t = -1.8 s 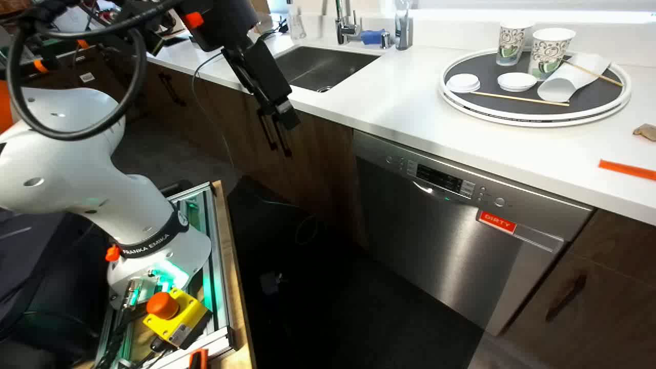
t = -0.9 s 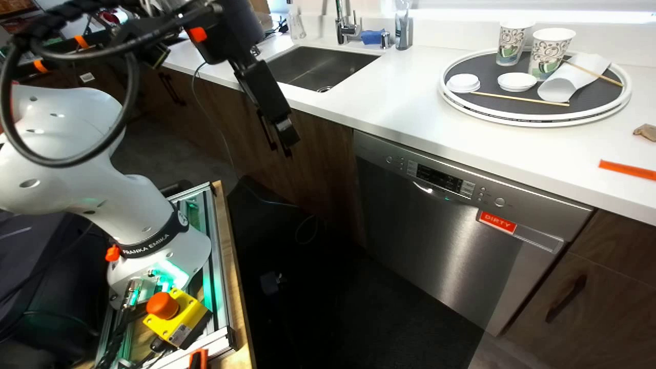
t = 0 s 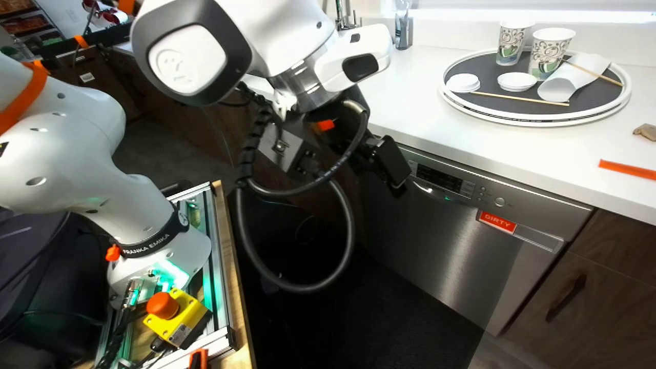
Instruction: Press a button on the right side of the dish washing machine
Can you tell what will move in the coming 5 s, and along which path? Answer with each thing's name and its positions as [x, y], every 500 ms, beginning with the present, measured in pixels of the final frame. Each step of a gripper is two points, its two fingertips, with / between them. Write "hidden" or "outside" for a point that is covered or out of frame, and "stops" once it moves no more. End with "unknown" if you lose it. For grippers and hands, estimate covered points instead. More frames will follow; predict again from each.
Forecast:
gripper: [401, 192]/[364, 174] [412, 175]/[373, 159] [412, 180]/[374, 162] [411, 207]/[376, 182] [422, 211]/[385, 186] [425, 200]/[390, 176] [425, 210]/[392, 184] [439, 209]/[405, 184] [455, 212]/[420, 188] [467, 214]/[431, 192] [467, 204]/[444, 191]

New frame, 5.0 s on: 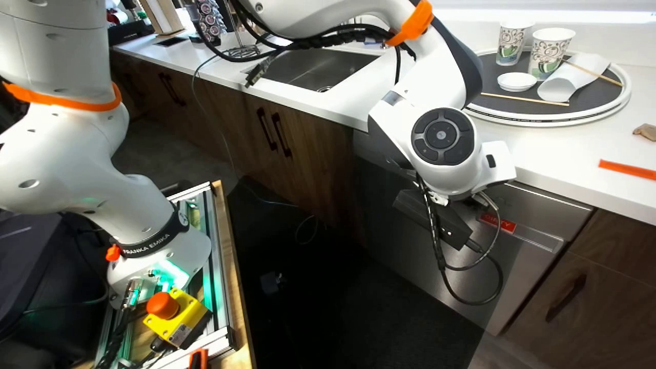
gripper: [467, 204]/[444, 191] [462, 196]/[460, 195] [466, 194]/[465, 193] [467, 189]/[467, 189] [467, 189]/[467, 189] [467, 189]/[467, 189] [467, 189]/[467, 189] [469, 193]/[469, 193] [469, 209]/[469, 208] [477, 205]/[477, 204] [481, 196]/[481, 196]

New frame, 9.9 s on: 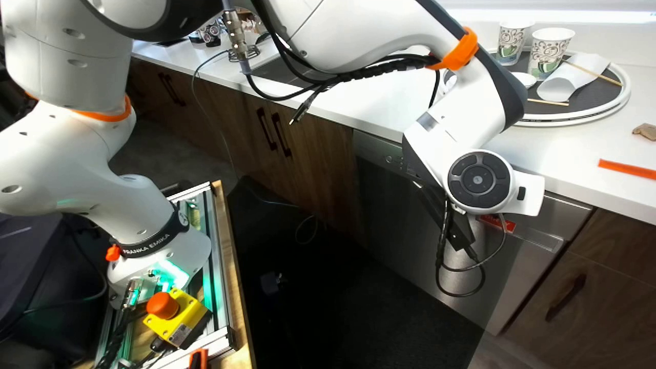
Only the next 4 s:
gripper: [480, 193]/[480, 193] [480, 193]/[480, 193] [480, 193]/[480, 193] [480, 194]/[480, 194] [480, 204]/[479, 204] [465, 213]/[464, 213] [457, 220]/[443, 210] [451, 222]/[418, 201] [442, 219]/[406, 198]

